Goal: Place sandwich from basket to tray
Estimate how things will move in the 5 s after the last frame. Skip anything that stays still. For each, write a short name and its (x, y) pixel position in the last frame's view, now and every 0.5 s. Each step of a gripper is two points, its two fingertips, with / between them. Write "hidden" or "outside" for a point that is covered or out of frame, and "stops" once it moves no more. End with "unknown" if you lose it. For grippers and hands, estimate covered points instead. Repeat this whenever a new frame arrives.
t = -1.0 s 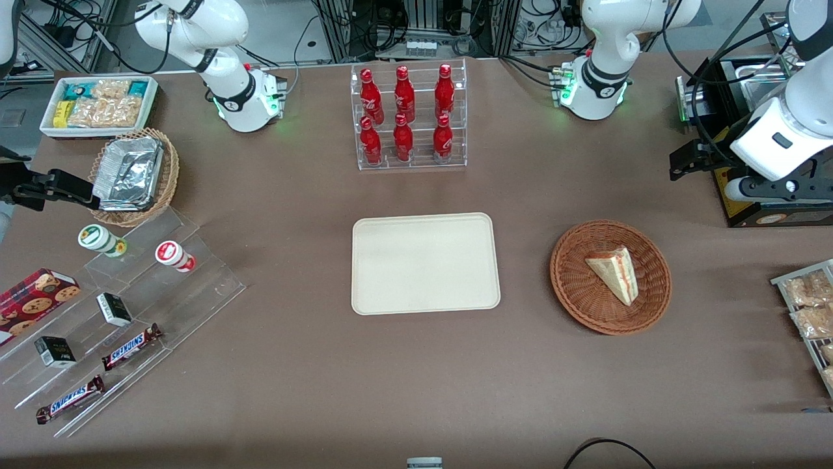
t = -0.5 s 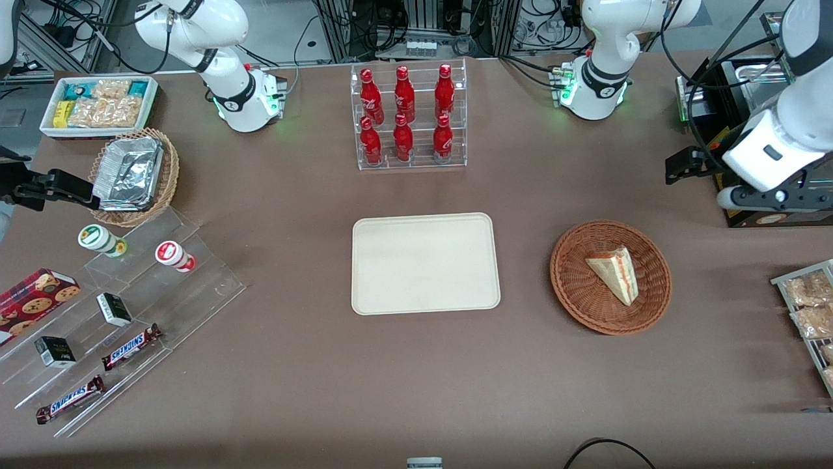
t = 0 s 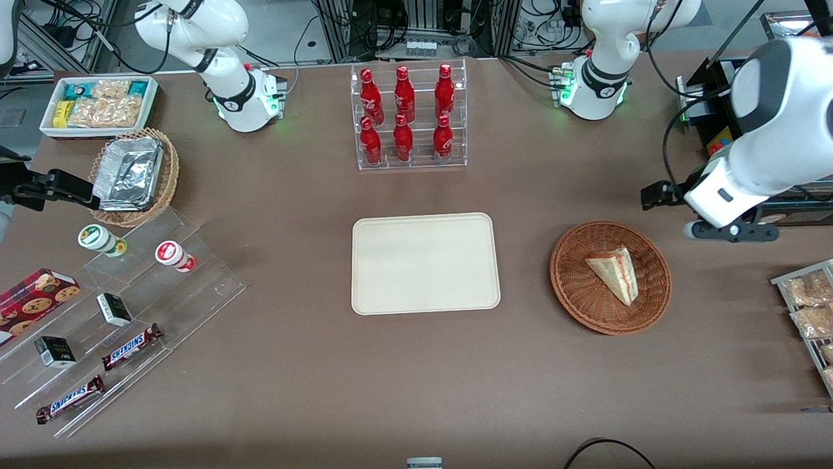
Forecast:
triangular sandwich: (616, 274) (616, 274) (616, 274) (616, 274) (616, 274) (616, 274) (617, 275) (618, 272) (553, 269) (498, 267) (443, 266)
gripper: (646, 207)/(692, 208) (624, 234)/(665, 235) (619, 244)/(657, 240) (618, 257)/(647, 238) (614, 267)/(639, 246) (607, 271)/(631, 250) (606, 269)/(620, 256) (614, 263)/(621, 257) (552, 252)/(560, 249) (483, 253)/(490, 250) (430, 249)/(437, 247)

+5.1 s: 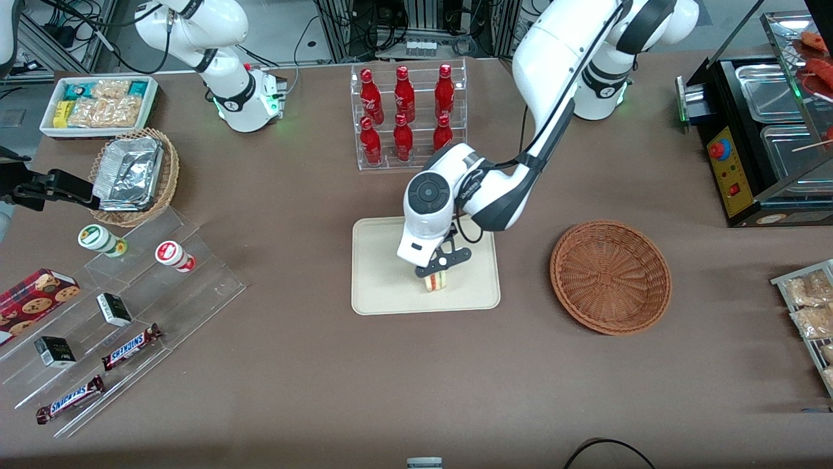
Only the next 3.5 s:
gripper: (425, 249)/(432, 247) (423, 251)/(429, 249) (417, 257)/(435, 249) (408, 256)/(442, 241) (430, 251)/(468, 237) (506, 262)/(546, 246) (582, 246)/(627, 235) (638, 213)/(687, 212)

